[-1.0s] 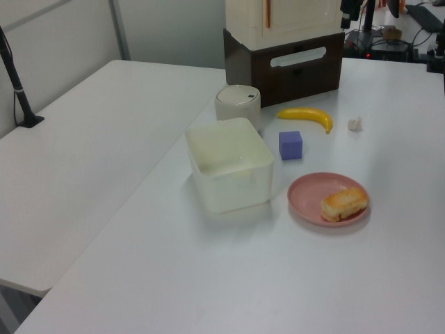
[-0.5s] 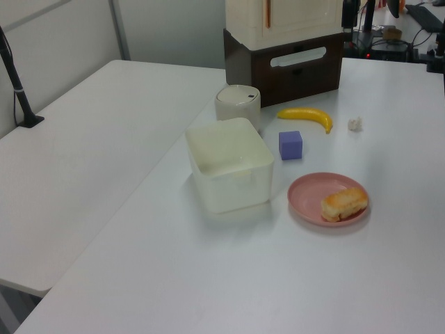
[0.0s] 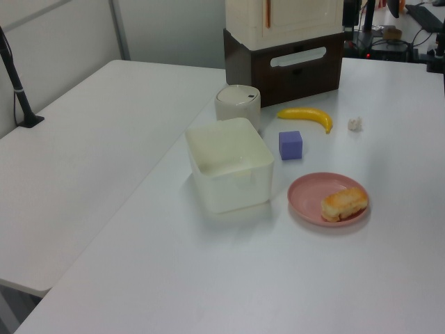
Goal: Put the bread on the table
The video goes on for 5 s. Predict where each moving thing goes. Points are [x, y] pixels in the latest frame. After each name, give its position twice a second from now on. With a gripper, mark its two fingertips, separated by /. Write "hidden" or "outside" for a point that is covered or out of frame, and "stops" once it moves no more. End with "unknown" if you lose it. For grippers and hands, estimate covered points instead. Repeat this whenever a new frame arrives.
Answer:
gripper: [355, 25]/[349, 40] [354, 26]/[349, 40] [354, 26]/[349, 40] [354, 34]/[353, 50] [357, 88]/[365, 105] [357, 111]/[370, 129] [365, 136]/[386, 155] [356, 168]/[381, 188] [342, 181]/[363, 202] [343, 184]/[356, 197] [342, 183]/[357, 197]

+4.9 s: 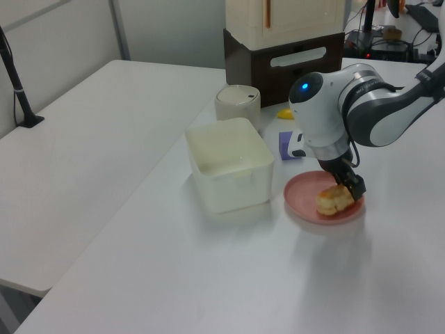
golden bread roll: [337, 199] [338, 198] [336, 194] [329, 171] [324, 141] [333, 120] [343, 126] [342, 134] [342, 146] stops
gripper: [342, 183]/[357, 197] [350, 190]/[351, 191] [348, 186]/[348, 187] [341, 164]/[341, 164] [337, 137]/[337, 138] [346, 113]/[346, 114] [356, 120]/[356, 121] [354, 128]/[354, 129] [354, 125]/[355, 131] [350, 116]/[353, 132] [339, 87]/[340, 104]

